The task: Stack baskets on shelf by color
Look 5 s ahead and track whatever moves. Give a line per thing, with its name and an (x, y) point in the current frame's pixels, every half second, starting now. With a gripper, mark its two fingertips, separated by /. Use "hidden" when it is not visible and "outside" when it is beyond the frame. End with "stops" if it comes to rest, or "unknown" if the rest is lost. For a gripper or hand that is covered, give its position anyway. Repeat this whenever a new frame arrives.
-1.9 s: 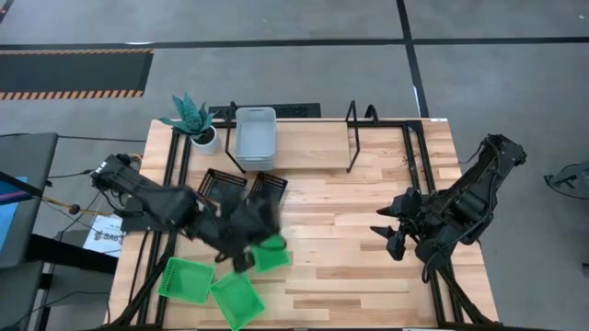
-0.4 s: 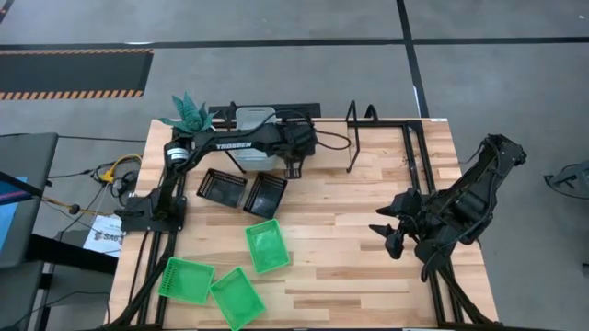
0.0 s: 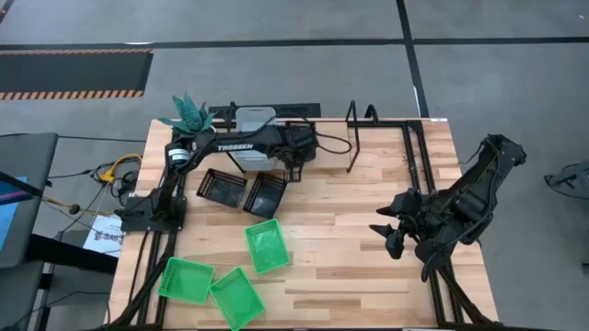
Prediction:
green plastic basket: (267, 246) (267, 246) (267, 246) (267, 246) (267, 246) (287, 222) (322, 182) (328, 133) (330, 132) (332, 139) (334, 142)
robot's left gripper: (298, 156)/(298, 160) (293, 162)/(295, 172) (282, 222)/(282, 234) (282, 259)/(282, 274) (273, 257)/(275, 272) (282, 269)/(282, 270) (327, 218)/(327, 218) (331, 140)/(331, 140) (334, 148)/(334, 148) (334, 154)/(334, 155) (336, 150)/(336, 157)

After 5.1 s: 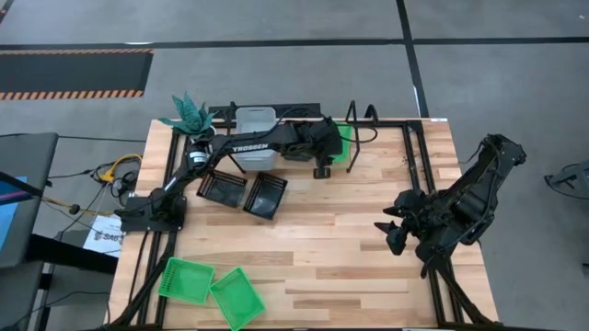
black plastic basket: (265, 195) (265, 195) (265, 195) (265, 195) (265, 196) (275, 192) (307, 155) (299, 132) (297, 135) stops
robot's left gripper: (334, 150)/(334, 158) (285, 175)/(284, 184) (268, 202)/(266, 211) (262, 211)/(261, 220) (256, 213)/(256, 220) (271, 223)/(271, 223) (303, 176)/(303, 176) (299, 156)/(299, 156) (291, 151)/(291, 151) stops

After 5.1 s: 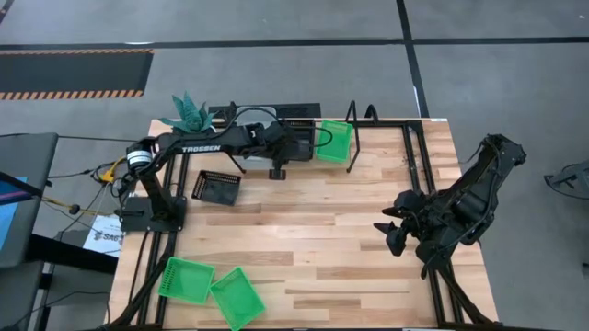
black plastic basket: (216, 188) (216, 188) (216, 188) (216, 188) (216, 188) (217, 188) (230, 198) (253, 186) (278, 156) (297, 133) (296, 137)
robot's left gripper: (292, 152)/(292, 155) (292, 151)/(292, 156) (288, 151)/(290, 157) (252, 188)/(256, 193) (233, 190)/(243, 199) (232, 193)/(242, 200) (244, 205)/(244, 205) (282, 230)/(282, 230) (310, 161)/(310, 161) (299, 156)/(299, 156) (292, 157)/(292, 157)

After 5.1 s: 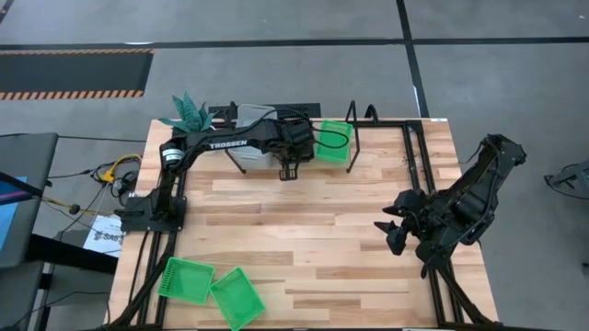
robot's left gripper: (292, 156)/(292, 156) (293, 156)/(293, 157) (292, 152)/(293, 160) (277, 198)/(279, 208) (250, 248)/(255, 260) (248, 296)/(252, 308) (249, 309)/(254, 320) (257, 307)/(262, 317) (252, 314)/(257, 325) (249, 313)/(253, 322) (253, 315)/(253, 315)

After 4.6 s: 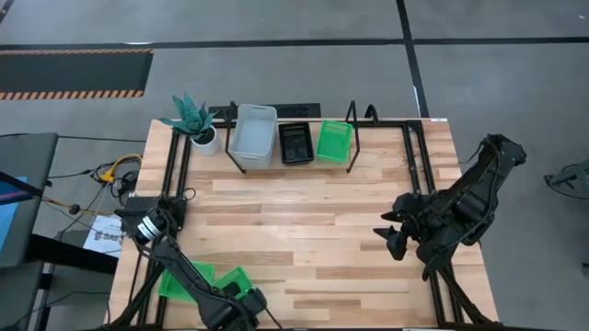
green plastic basket: (237, 298) (244, 290) (267, 244) (293, 189) (320, 133) (327, 127) (334, 129) (334, 134) (330, 137) (330, 143) (330, 143)
robot's left gripper: (250, 314)/(253, 321) (255, 313)/(256, 313) (282, 284)/(282, 284) (320, 220)/(320, 220) (328, 156)/(328, 156) (326, 148)/(326, 148) (332, 148)/(332, 148) (331, 153)/(331, 153) (329, 154)/(329, 155) (331, 153)/(330, 159) (294, 167)/(297, 175)
robot's right gripper: (373, 229)/(381, 216) (373, 230)/(381, 217) (374, 228)/(382, 215) (375, 226)/(383, 212) (375, 224)/(384, 211) (371, 216)/(381, 204) stops

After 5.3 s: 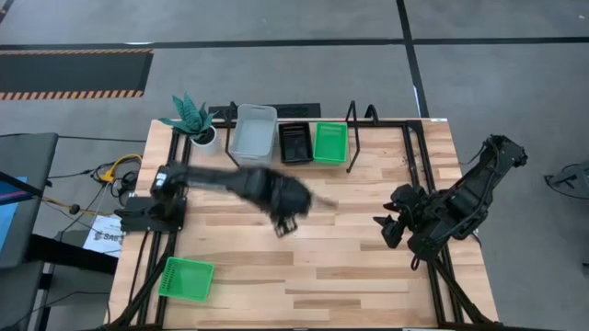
green plastic basket: (186, 279) (186, 279) (188, 280) (189, 280) (201, 271) (254, 222) (300, 169) (328, 119) (333, 131) (330, 136) (329, 143)
robot's left gripper: (279, 197)/(283, 206) (244, 260)/(251, 266) (202, 285)/(211, 289) (205, 290)/(213, 293) (216, 286)/(217, 287) (260, 252)/(260, 252) (308, 192)/(308, 192) (325, 146)/(325, 146) (329, 156)/(329, 156) (327, 160)/(327, 160) (326, 160)/(326, 161)

